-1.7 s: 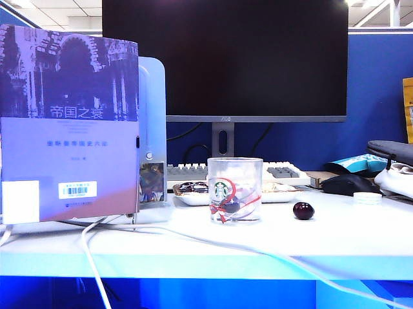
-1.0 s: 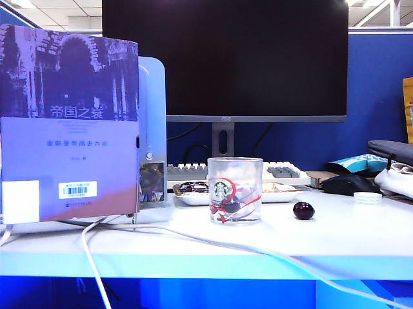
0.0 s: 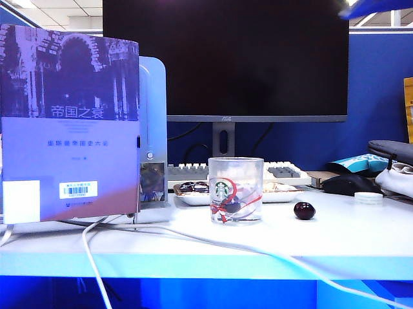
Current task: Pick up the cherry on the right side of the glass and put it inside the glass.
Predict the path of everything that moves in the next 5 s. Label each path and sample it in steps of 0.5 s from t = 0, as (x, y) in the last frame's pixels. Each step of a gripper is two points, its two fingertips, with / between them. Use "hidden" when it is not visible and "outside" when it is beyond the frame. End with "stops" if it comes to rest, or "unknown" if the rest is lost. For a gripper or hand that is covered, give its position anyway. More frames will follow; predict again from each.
dark red cherry: (305, 211) (305, 211) (305, 211) (305, 211) (305, 211) (305, 211) (305, 211) (305, 209) (296, 190) (287, 163) (272, 125)
robot's right gripper: (350, 17)/(350, 18) (337, 89)/(387, 105) (308, 136)/(355, 146) (298, 181)/(345, 190) (293, 189)/(338, 197) (290, 201)/(335, 208) (290, 210)/(334, 217) (303, 213)/(322, 216) (304, 211)/(315, 213) (291, 168)/(302, 170) (270, 119)/(280, 126)

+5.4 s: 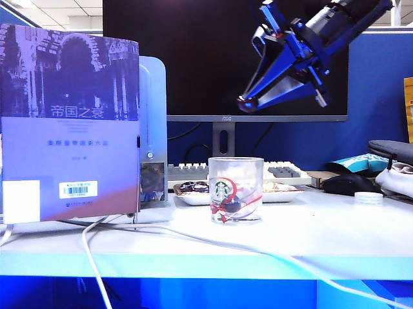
dark red cherry: (247, 104) (240, 125) (244, 176) (248, 202) stops
robot's right gripper: (249, 104)/(258, 114) (242, 119)/(251, 128) (239, 145)/(252, 154) (231, 137)/(258, 157) (239, 68)/(239, 69) outside outside outside outside outside outside

